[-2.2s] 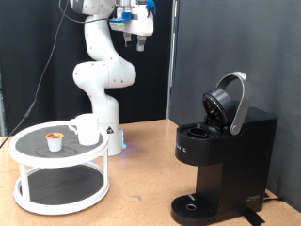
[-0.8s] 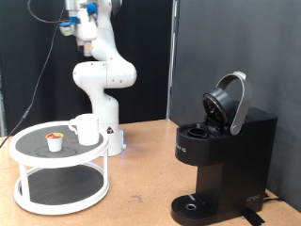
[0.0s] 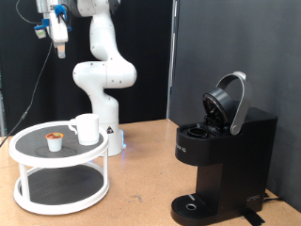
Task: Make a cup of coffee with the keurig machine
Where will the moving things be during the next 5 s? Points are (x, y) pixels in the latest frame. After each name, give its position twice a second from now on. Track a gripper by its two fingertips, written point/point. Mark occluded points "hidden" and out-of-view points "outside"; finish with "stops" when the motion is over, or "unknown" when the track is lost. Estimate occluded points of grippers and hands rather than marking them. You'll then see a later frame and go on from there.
white coffee pod with orange top: (55, 142) (55, 142) (55, 142) (55, 142) (55, 142) (55, 142) (55, 142) (54, 136) (52, 123) (69, 109) (87, 94)
gripper: (58, 54)/(60, 57) (54, 72)/(55, 77) (53, 98)/(54, 104) (55, 116)/(57, 124) (55, 126)/(57, 134) (54, 134)/(56, 142) (55, 137)/(56, 144) (55, 135)/(56, 139) (52, 119)/(53, 123) (65, 107)/(66, 109) (83, 94)/(87, 96)

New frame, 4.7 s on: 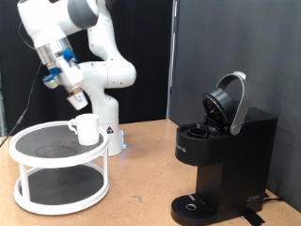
white coffee pod with orange top: (78, 100) (93, 91) (112, 82) (124, 78) (142, 73) (165, 66) (179, 62) (176, 71) (181, 90) (185, 102) (188, 113)
gripper: (75, 98)/(78, 99) (86, 93)/(89, 94) (110, 79)/(113, 78) (119, 80)/(121, 79) (137, 72)/(140, 71) (160, 65)/(165, 64) (173, 60)/(180, 59) (171, 68)/(178, 68) (176, 86)/(183, 88) (181, 99)/(187, 101) (184, 109)/(191, 112)

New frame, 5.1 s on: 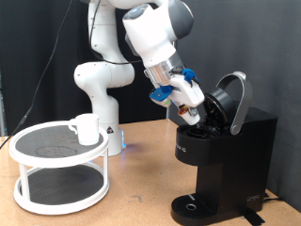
white coffee pod with orange top: (189, 115) (193, 121) (192, 123) (192, 124) (197, 128) (197, 128) (197, 128) (197, 128) (198, 131) stops
gripper: (185, 111)/(192, 114) (188, 117)/(196, 120) (188, 119)/(195, 123) (188, 121)/(195, 124) (186, 121)/(198, 126) (186, 108)/(201, 113) (182, 106)/(196, 111) (180, 113)/(194, 119) (180, 119)/(193, 126) (182, 111)/(196, 113) (183, 102)/(195, 102)

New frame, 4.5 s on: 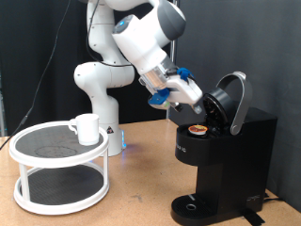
gripper: (182, 111)/(196, 113) (183, 102)/(195, 102) (184, 74)/(193, 72) (184, 58)/(196, 57) (197, 55)/(211, 54) (221, 53)/(238, 54) (234, 57)/(253, 59) (237, 59)/(257, 62) (245, 61)/(266, 63) (245, 64)/(267, 67) (240, 68)/(254, 70)

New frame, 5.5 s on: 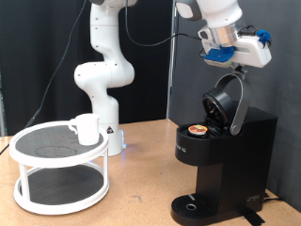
black keurig lid with silver handle: (226, 104) (221, 104) (214, 108) (210, 113) (208, 120) (206, 123) stops
gripper: (241, 73)/(242, 73) (233, 72)/(233, 72) (211, 78)/(211, 78) (195, 87)/(195, 87) (182, 105)/(182, 105) (180, 115)/(180, 115) (178, 125)/(178, 125) (177, 127)/(177, 127) (172, 124)/(172, 124) (166, 114)/(166, 114) (165, 108)/(165, 108)

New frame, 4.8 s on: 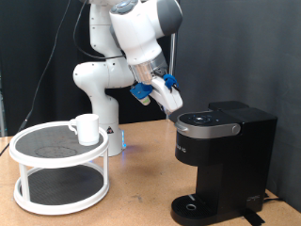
gripper: (167, 113)/(167, 113) (160, 104)/(160, 104) (157, 103)/(157, 103) (146, 96)/(146, 96) (137, 92)/(137, 92) (122, 85)/(122, 85) (105, 82)/(105, 82) (90, 83)/(90, 83) (77, 85)/(77, 85) (71, 90)/(71, 90) (73, 106)/(67, 110)

